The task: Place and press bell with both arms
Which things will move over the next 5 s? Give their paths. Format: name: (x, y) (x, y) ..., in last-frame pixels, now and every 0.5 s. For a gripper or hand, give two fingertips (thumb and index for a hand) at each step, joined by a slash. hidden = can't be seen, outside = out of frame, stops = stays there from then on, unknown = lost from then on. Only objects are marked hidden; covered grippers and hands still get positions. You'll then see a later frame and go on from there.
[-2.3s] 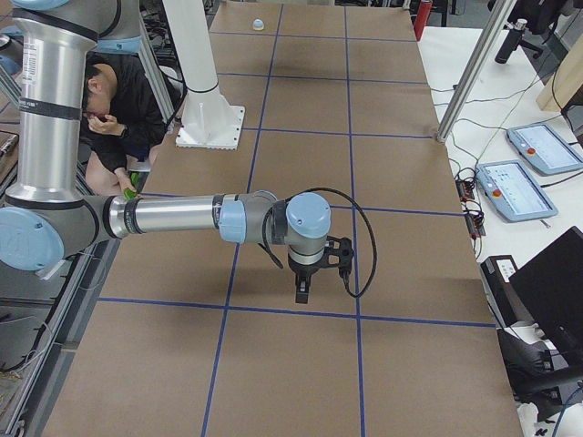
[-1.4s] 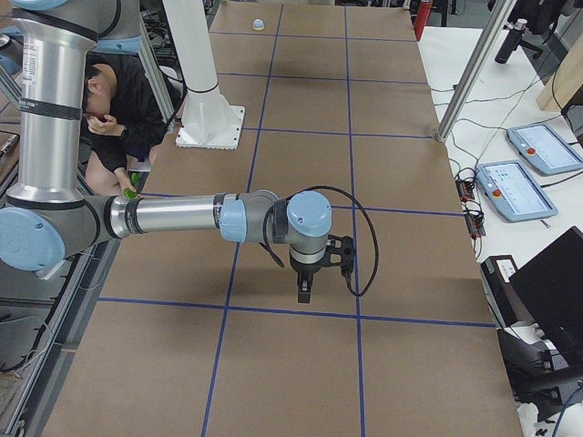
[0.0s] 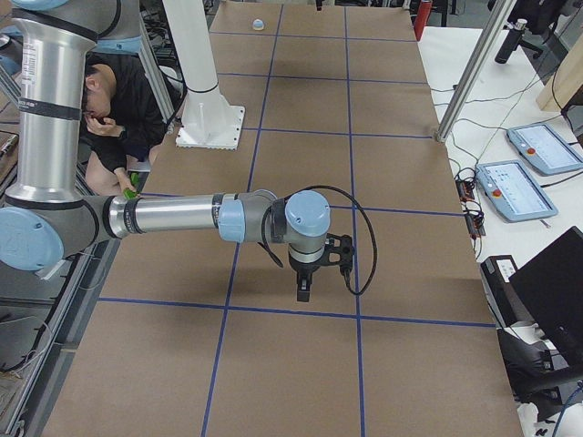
human hand on the left: (104, 118)/(87, 116) (103, 119)/(87, 116) (103, 119)/(87, 117) (103, 119)/(87, 117) (104, 118)/(87, 116) (105, 117)/(87, 115) (106, 116)/(88, 114) (106, 115)/(88, 113) (103, 118)/(90, 119) (97, 124)/(92, 129) (95, 127)/(93, 133)
robot's left gripper: (314, 1)/(316, 15) (297, 12)/(305, 27) (278, 16)/(291, 27) (261, 15)/(276, 23) (255, 21)/(270, 25) (253, 26)/(267, 29) (251, 29)/(265, 32) stops

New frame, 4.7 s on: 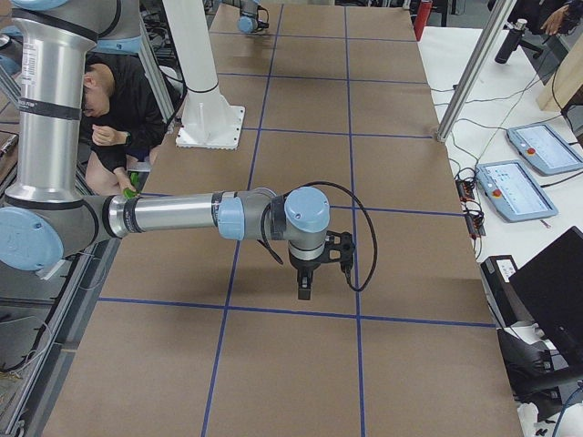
small blue and white bell: hidden hidden hidden hidden hidden hidden hidden hidden (322, 28) (332, 47) (342, 66)
human hand on the left: (94, 127)/(93, 133) (96, 128)/(94, 133) (99, 129)/(95, 132) (102, 131)/(96, 134) (105, 135)/(98, 140) stops
robot's left gripper: (249, 28)/(262, 31) (248, 28)/(262, 30) (247, 29)/(260, 32) (250, 25)/(260, 27) (253, 4)/(263, 8) outside/(260, 1) (255, 0)/(264, 8) (284, 17)/(292, 24) (315, 27)/(321, 36) (337, 39)/(341, 49) (347, 61)/(348, 68)
robot's right gripper: (306, 262)/(305, 294) (306, 262)/(305, 294) (306, 262)/(305, 294) (307, 262)/(305, 294) (307, 261)/(306, 293) (310, 259)/(310, 291) (315, 256)/(315, 288) (317, 254)/(318, 286) (319, 252)/(320, 284) stops

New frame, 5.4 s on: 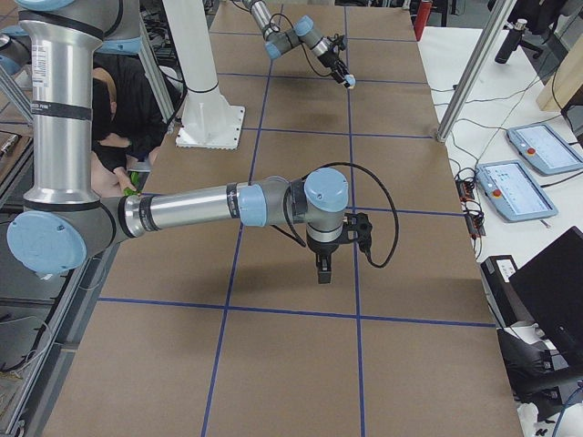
small blue and white bell: (350, 81) (349, 97) (348, 113) (347, 125) (346, 127) (345, 130) (343, 133) hidden hidden hidden (343, 133)
robot's left gripper: (348, 83)/(346, 90) (345, 106)/(342, 113) (346, 120)/(344, 127) (347, 126)/(344, 133) (347, 128)/(344, 136) (346, 130)/(343, 137) (346, 127)/(342, 137) (359, 117)/(354, 127) (373, 105)/(369, 114) (378, 86)/(375, 96) (374, 68)/(371, 78)
robot's right gripper: (322, 247)/(324, 278) (333, 238)/(338, 267) (333, 236)/(338, 266) (333, 233)/(339, 263) (336, 228)/(341, 258) (339, 223)/(345, 252) (345, 212)/(350, 236) (354, 186)/(356, 195) (357, 163)/(357, 163) (357, 136)/(357, 136) (354, 121)/(354, 121)

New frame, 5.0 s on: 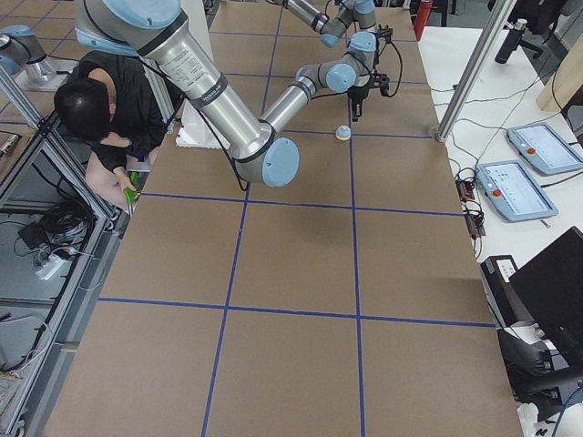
human hand on the left: (108, 135)/(99, 141) (108, 135)/(99, 141) (108, 135)/(99, 141) (108, 135)/(99, 141) (107, 135)/(99, 141) (107, 135)/(99, 142) (106, 135)/(98, 142) (102, 129)/(91, 132) stops
robot's left gripper: (374, 68)/(371, 77) (373, 41)/(370, 49) (368, 23)/(364, 32) (363, 18)/(360, 27) (363, 18)/(359, 27) (362, 18)/(358, 27) (362, 18)/(358, 27) (362, 11)/(358, 21) (356, 1)/(351, 10) outside/(338, 6) outside/(331, 2)
robot's right gripper: (354, 121)/(354, 121) (349, 121)/(349, 121) (348, 125)/(348, 125) (348, 124)/(348, 124) (347, 128)/(347, 128) (346, 130)/(346, 130) (348, 127)/(348, 127) (353, 117)/(353, 118) (360, 115)/(361, 129) (370, 145)/(375, 164) (372, 191)/(379, 214)

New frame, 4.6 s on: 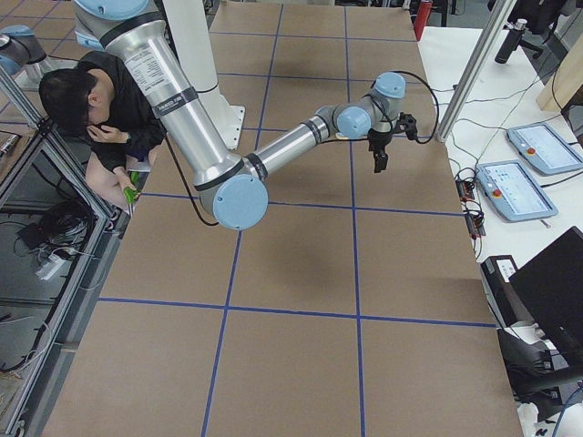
robot's left gripper: outside/(336, 4) outside/(330, 2) outside outside outside outside outside stops
robot's right gripper: (371, 153)/(377, 173) (370, 202)/(378, 226) (347, 254)/(355, 284) (321, 263)/(325, 295) (300, 265)/(300, 297) stops

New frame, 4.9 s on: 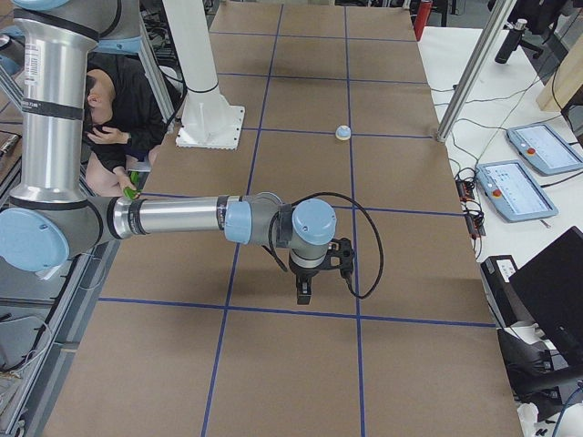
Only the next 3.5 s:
human hand on the left: (103, 127)/(88, 133) (103, 128)/(89, 134) (103, 131)/(90, 138) (105, 139)/(92, 145) (106, 147)/(94, 153) (106, 152)/(95, 157) (105, 153)/(97, 155) (103, 154)/(98, 153)

